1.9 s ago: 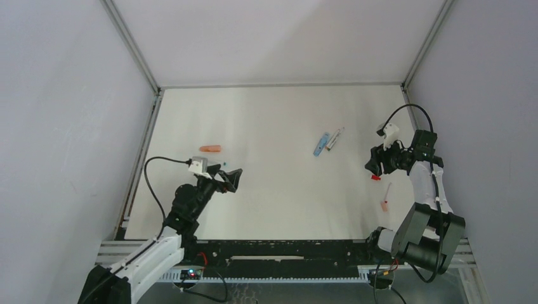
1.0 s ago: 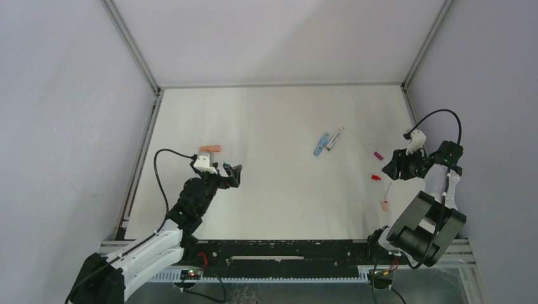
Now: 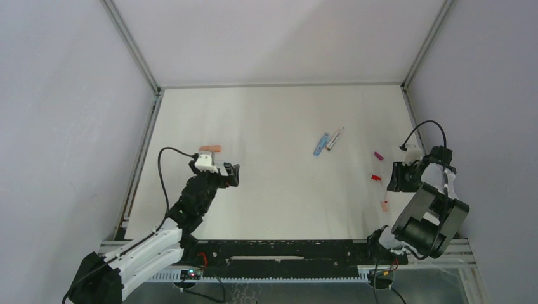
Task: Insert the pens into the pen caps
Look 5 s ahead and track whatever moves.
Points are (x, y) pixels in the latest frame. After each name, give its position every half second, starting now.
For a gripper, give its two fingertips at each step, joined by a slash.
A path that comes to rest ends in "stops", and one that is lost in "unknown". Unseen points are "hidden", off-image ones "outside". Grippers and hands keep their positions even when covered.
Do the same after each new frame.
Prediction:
white pen with red tip: (388, 192) (388, 192) (386, 192) (385, 188) (383, 170) (331, 173) (319, 179) (318, 180) (318, 180) (317, 176) (315, 173)
robot's left gripper: (216, 163)/(238, 165) (215, 164)/(237, 165) (215, 164)/(237, 166) (215, 164)/(238, 165) (232, 157)/(249, 163) (258, 163)/(267, 171) (295, 162)/(302, 173) (309, 166)/(314, 173) (314, 169)/(316, 171) (315, 170)/(315, 170) (310, 161)/(310, 161)
robot's right gripper: (388, 188)/(397, 188) (384, 193)/(390, 193) (383, 190)/(386, 190) (386, 187)/(386, 187) (382, 163)/(382, 163) (328, 169)/(328, 169) (317, 177)/(317, 177) (316, 176)/(316, 176) (316, 176)/(316, 176) (315, 177)/(315, 176) (309, 180)/(309, 180)

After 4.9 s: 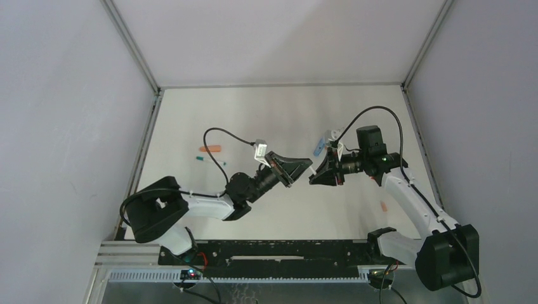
white pen with red tip: (315, 173) (317, 175) (322, 175) (327, 175) (333, 175) (346, 174) (362, 172) (373, 172) (357, 174) (317, 184) (301, 179)
red pen cap: (376, 177) (376, 177) (376, 177) (376, 177) (376, 177) (376, 177) (376, 177) (376, 177) (362, 180) (324, 191) (306, 190)
robot's left gripper: (310, 161)/(310, 161) (295, 159)/(302, 165) (248, 160)/(266, 167) (237, 172)/(259, 178) (237, 174)/(259, 179) (236, 172)/(258, 177) (235, 169)/(257, 174) (234, 168)/(256, 172) (234, 167)/(256, 172) (233, 167)/(254, 171) (239, 172)/(257, 174)
robot's right gripper: (310, 182)/(310, 179) (312, 180)/(312, 180) (326, 190)/(326, 190) (323, 191)/(323, 191) (327, 187)/(327, 187) (376, 167)/(377, 167) (374, 173)/(374, 173) (376, 176)/(376, 176) (366, 178)/(366, 178) (320, 191)/(321, 191) (304, 189)/(304, 188)

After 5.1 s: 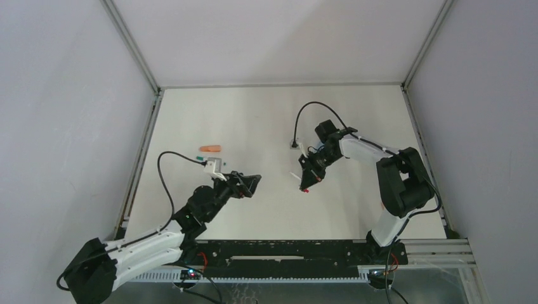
white pen with red tip: (299, 178) (301, 169) (299, 165) (298, 164) (299, 164) (300, 165) (304, 165) (308, 158) (313, 158) stops
red pen cap: (304, 190) (301, 181) (299, 179) hidden hidden (286, 183) (281, 186) stops
robot's left gripper: (243, 173)/(259, 175) (275, 186)/(288, 186) (293, 184)/(303, 181) (299, 180)/(304, 178) (299, 180)/(300, 179) (290, 188)/(291, 187) (282, 192)/(285, 189) (273, 188)/(282, 183) (248, 168)/(265, 163) (260, 175)/(271, 166) (274, 186)/(283, 180)
robot's right gripper: (302, 187)/(302, 187) (300, 179)/(300, 179) (297, 176)/(297, 176) (296, 176)/(296, 176) (296, 175)/(296, 175) (297, 175)/(297, 175) (302, 176)/(302, 176) (308, 170)/(308, 170) (314, 168)/(314, 168) stops

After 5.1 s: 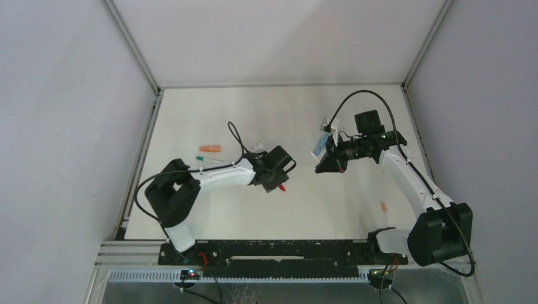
white pen with red tip: (317, 159) (317, 159) (318, 159) (319, 159) (319, 161) (317, 167) (310, 170) (302, 168) (300, 165) (301, 163) (309, 166)
red pen cap: (281, 186) (281, 186) (281, 186) (281, 187) (280, 187) (279, 173) (284, 157) (290, 152) (292, 153) (295, 154) (304, 156)
robot's left gripper: (276, 186)/(285, 180) (276, 190)/(283, 185) (277, 187)/(281, 185) (279, 189)/(282, 187) (281, 186)/(281, 186) (281, 169)/(281, 169) (281, 151)/(281, 151) (289, 150)/(289, 150) (291, 152)/(291, 152) (292, 153)/(292, 153) (303, 156)/(303, 156)
robot's right gripper: (316, 169)/(316, 169) (316, 168)/(316, 168) (317, 168)/(317, 168) (317, 168)/(317, 168) (318, 168)/(318, 168) (315, 176)/(315, 176) (310, 179)/(310, 179) (301, 182)/(301, 182) (300, 179)/(300, 179) (300, 177)/(300, 177) (306, 179)/(306, 178)

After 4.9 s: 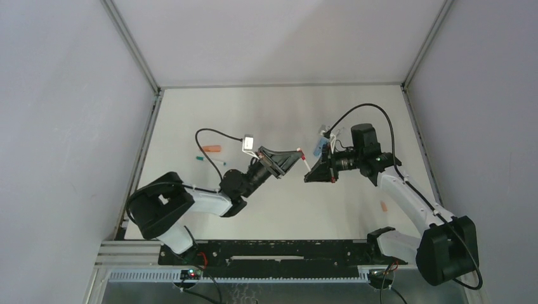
white pen with red tip: (307, 165) (313, 171) (318, 174) (310, 177) (310, 170) (311, 169) (312, 170) (312, 169) (299, 171) (271, 170) (235, 166)
red pen cap: (302, 155) (309, 161) (313, 165) (304, 169) (304, 163) (305, 161) (306, 161) (307, 160) (292, 161) (262, 161) (223, 160)
robot's left gripper: (301, 154)/(301, 154) (309, 163)/(309, 163) (316, 166)/(316, 166) (303, 170)/(304, 171) (299, 185)/(303, 191) (291, 175)/(300, 190) (299, 166)/(307, 176) (313, 167)/(314, 168) (312, 166)/(312, 166) (267, 170)/(267, 170) (232, 158)/(232, 158)
robot's right gripper: (304, 178)/(304, 178) (310, 184)/(310, 184) (317, 184)/(317, 184) (310, 188)/(310, 187) (309, 179)/(309, 178) (310, 179)/(310, 179) (310, 180)/(310, 180) (310, 180)/(310, 180) (311, 183)/(310, 175) (312, 182)/(313, 170) (313, 181)/(314, 169)

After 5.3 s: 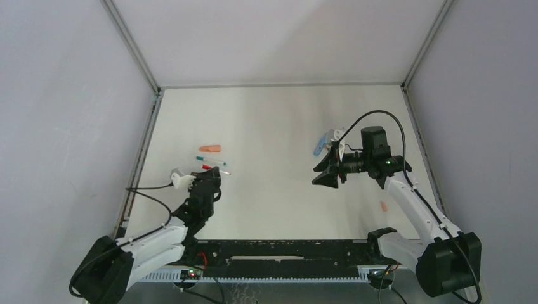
robot's left gripper: (216, 168)/(216, 168) (204, 175)/(204, 175) (209, 172)/(210, 167) (204, 162)/(206, 153) (214, 149)/(220, 142) (235, 59)/(246, 59) (241, 66)/(259, 74) (233, 84)/(253, 93) (224, 89)/(245, 101) (220, 91)/(241, 103) (218, 90)/(240, 103)
robot's right gripper: (312, 181)/(314, 169) (312, 182)/(314, 170) (312, 182)/(314, 170) (316, 179)/(318, 167) (335, 165)/(341, 155) (354, 158)/(362, 151) (369, 160)/(379, 156) (380, 166)/(391, 163) (383, 181)/(395, 177) (378, 207)/(391, 200) (380, 208)/(388, 204)

